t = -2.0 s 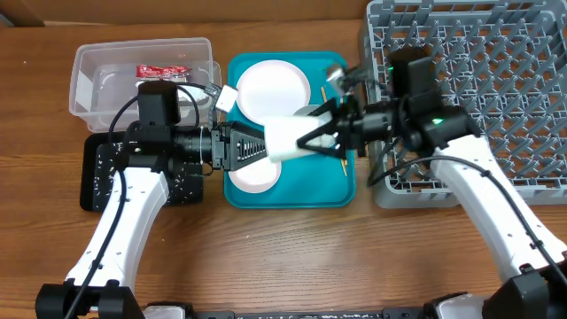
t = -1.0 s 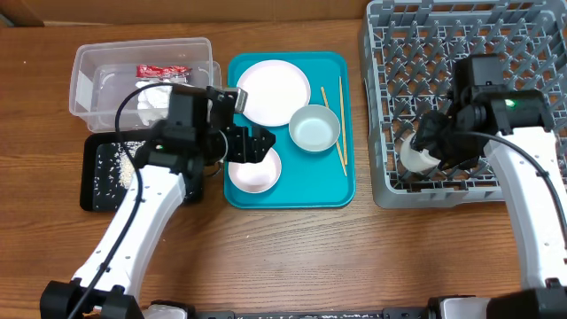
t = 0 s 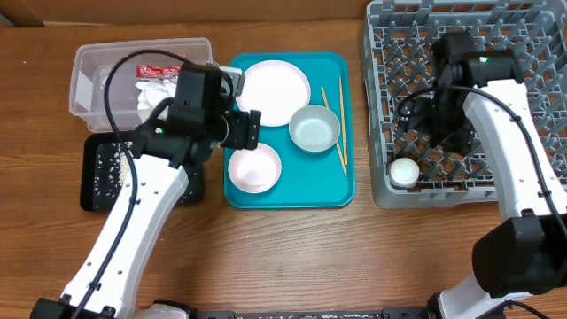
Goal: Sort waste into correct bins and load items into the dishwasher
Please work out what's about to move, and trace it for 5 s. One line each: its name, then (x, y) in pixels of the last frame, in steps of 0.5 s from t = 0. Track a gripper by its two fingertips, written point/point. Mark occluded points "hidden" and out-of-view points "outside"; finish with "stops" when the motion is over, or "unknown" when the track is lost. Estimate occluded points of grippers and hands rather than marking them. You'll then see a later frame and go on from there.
small pink bowl: (254, 167) (254, 167) (254, 167) (254, 167) (270, 173) (350, 67) (415, 18) (424, 39) (409, 50) (398, 63) (392, 73)
robot's left gripper: (217, 117)/(257, 123) (212, 112)/(258, 121) (168, 111)/(216, 110) stops
robot's right gripper: (403, 133)/(444, 147) (348, 118)/(377, 124) (286, 142)/(309, 145) (275, 176)/(286, 178) (298, 177)/(298, 177) (409, 59)/(409, 59) (442, 37)/(442, 37) (440, 53)/(440, 53) (417, 58)/(441, 56) (361, 74)/(394, 65) (304, 110)/(344, 103)

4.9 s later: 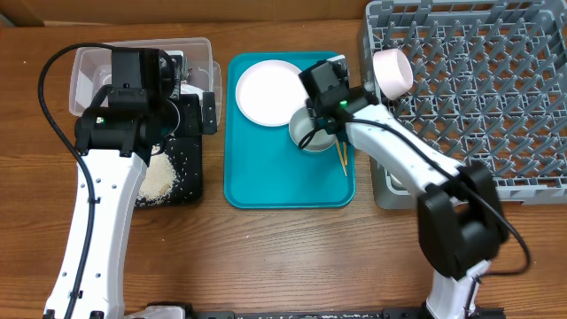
grey bowl: (315, 128) (315, 128) (315, 128) (312, 128) (309, 127) (369, 89) (454, 80) (439, 100) (422, 108) (406, 123) (403, 126)
robot's right gripper: (320, 108)/(360, 99) (287, 130)/(327, 132) (325, 133)/(345, 142) (330, 141)/(338, 145) (334, 149)/(334, 149) (418, 91)/(418, 91) (471, 91)/(471, 91) (457, 104)/(457, 104) (434, 114)/(439, 113) (393, 114)/(420, 105) (274, 83)/(315, 76)

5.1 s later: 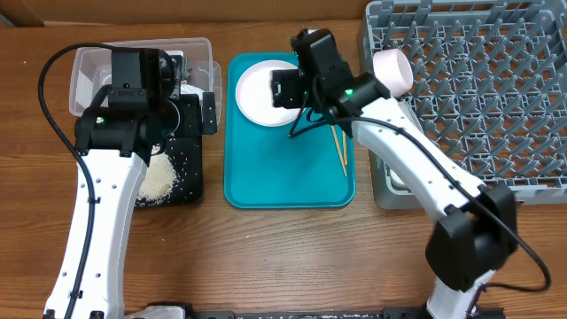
pale pink plate: (273, 92) (273, 92) (278, 99) (285, 108) (340, 86) (406, 56) (471, 27) (463, 41) (455, 56) (447, 71) (447, 71)
robot's right gripper: (277, 86)/(308, 85) (292, 103)/(313, 111) (306, 119)/(313, 121) (322, 118)/(322, 118) (432, 29)/(432, 29) (517, 29)/(517, 29) (489, 52)/(490, 51) (455, 45)/(507, 44) (393, 19)/(451, 10) (318, 118)/(357, 115) (314, 118)/(346, 111)

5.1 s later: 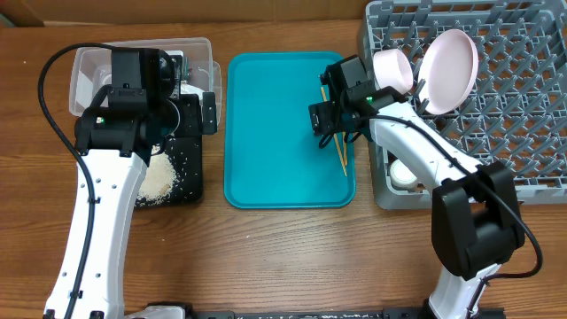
wooden chopstick: (334, 131) (334, 131) (329, 133) (325, 134) (321, 119) (429, 121) (439, 135) (432, 139) stops
robot's right gripper: (315, 121)/(346, 114) (318, 136)/(341, 129) (328, 148)/(342, 144) (333, 155)/(334, 155) (332, 135)/(332, 135) (432, 135)/(432, 135) (452, 152)/(452, 152) (445, 148)/(459, 147) (375, 97)/(398, 98) (322, 130)/(344, 127) (331, 144)/(351, 140)

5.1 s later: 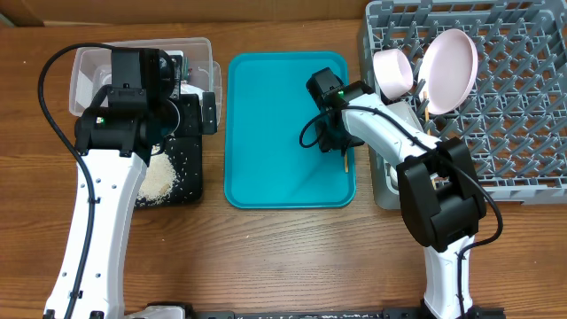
wooden chopstick: (344, 127) (338, 127) (329, 132) (423, 69) (443, 124) (445, 146) (440, 146) stops
robot's right gripper: (332, 144)/(351, 140) (332, 149)/(343, 147) (334, 153)/(334, 153) (424, 111)/(424, 111) (451, 138)/(451, 138) (454, 158)/(470, 157) (438, 127)/(465, 127) (441, 94)/(503, 93) (443, 64)/(507, 63) (437, 102)/(499, 95) (417, 168)/(468, 161)

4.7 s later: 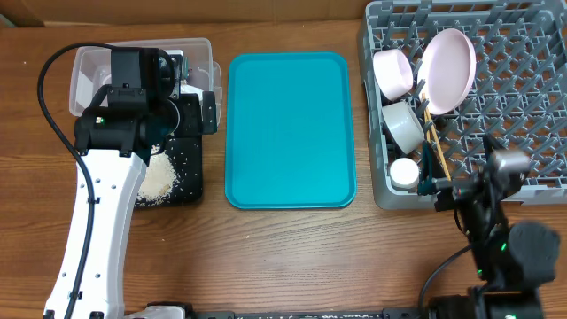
robot's left gripper: (167, 110)/(214, 109) (167, 110)/(214, 109) (167, 110)/(214, 109) (167, 110)/(214, 109) (163, 110)/(211, 109) (119, 99)/(177, 97) (140, 167)/(192, 167) (149, 182)/(199, 183) (156, 187)/(203, 188) stops
robot's right gripper: (427, 141)/(484, 134) (413, 174)/(462, 168) (407, 181)/(454, 176) stops

